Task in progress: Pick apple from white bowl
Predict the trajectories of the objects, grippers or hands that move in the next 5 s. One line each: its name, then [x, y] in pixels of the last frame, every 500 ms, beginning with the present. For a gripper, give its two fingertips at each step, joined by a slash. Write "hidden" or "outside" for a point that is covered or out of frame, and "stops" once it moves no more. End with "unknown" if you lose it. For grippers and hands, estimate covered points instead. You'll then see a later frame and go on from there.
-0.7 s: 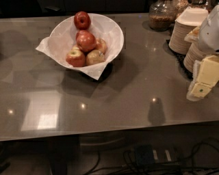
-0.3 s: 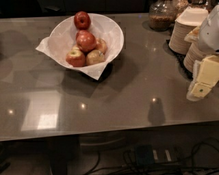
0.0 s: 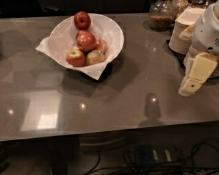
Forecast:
robot gripper with cream fingers: [184, 93]/[180, 36] [160, 80]/[164, 30] [137, 69]/[147, 24] [115, 58]/[130, 18] [96, 51]/[113, 14] [85, 48]/[102, 12] [85, 48]/[102, 12] [81, 48]/[99, 18] [79, 48]/[97, 24] [78, 49]/[96, 28] [77, 50]/[95, 29]

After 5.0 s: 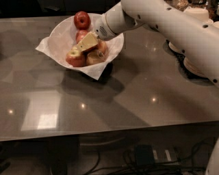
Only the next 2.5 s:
red apple: [86, 41] [86, 41] [86, 42] [87, 40] [88, 35] [89, 31]
robot gripper with cream fingers: [77, 50]/[95, 29] [77, 49]/[93, 31] [77, 49]/[92, 33] [78, 47]/[91, 33] [80, 43]/[94, 28] [83, 39]/[96, 23]

